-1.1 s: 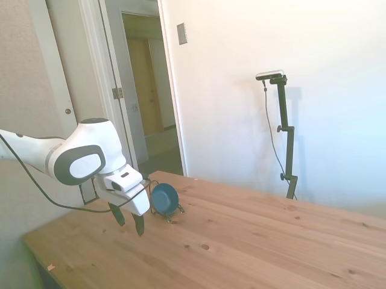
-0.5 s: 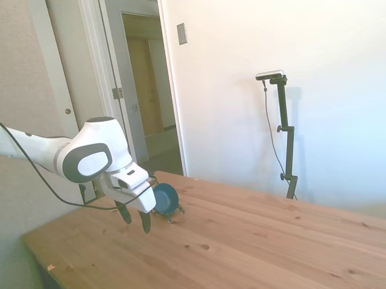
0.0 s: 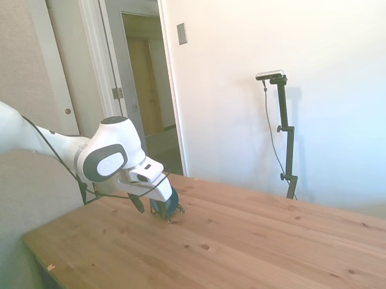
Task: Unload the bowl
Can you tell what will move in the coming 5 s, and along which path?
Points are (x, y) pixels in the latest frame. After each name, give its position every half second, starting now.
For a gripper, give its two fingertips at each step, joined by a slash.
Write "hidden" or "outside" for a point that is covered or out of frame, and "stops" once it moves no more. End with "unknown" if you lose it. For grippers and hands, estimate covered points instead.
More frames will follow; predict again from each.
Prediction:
blue bowl: (164, 199) (164, 199) (164, 199) (164, 199) (164, 199) (164, 199) (164, 199) (166, 198) (164, 198) (155, 203) (145, 209)
gripper: (162, 216)/(144, 211) (166, 202)/(145, 201) (169, 200)/(149, 201) (168, 197)/(148, 198) (162, 196)/(142, 198) (160, 196)/(140, 197) (160, 198)/(144, 198) (158, 196)/(149, 196) (155, 198)/(155, 198) (149, 191)/(149, 191) (130, 202)/(130, 202)

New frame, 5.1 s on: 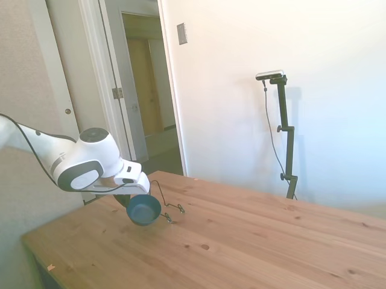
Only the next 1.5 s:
blue bowl: (144, 210) (142, 223) (143, 231) (141, 234)
gripper: (128, 205)/(128, 205) (128, 218)/(128, 218) (128, 225)/(128, 225) (133, 227)/(122, 223)

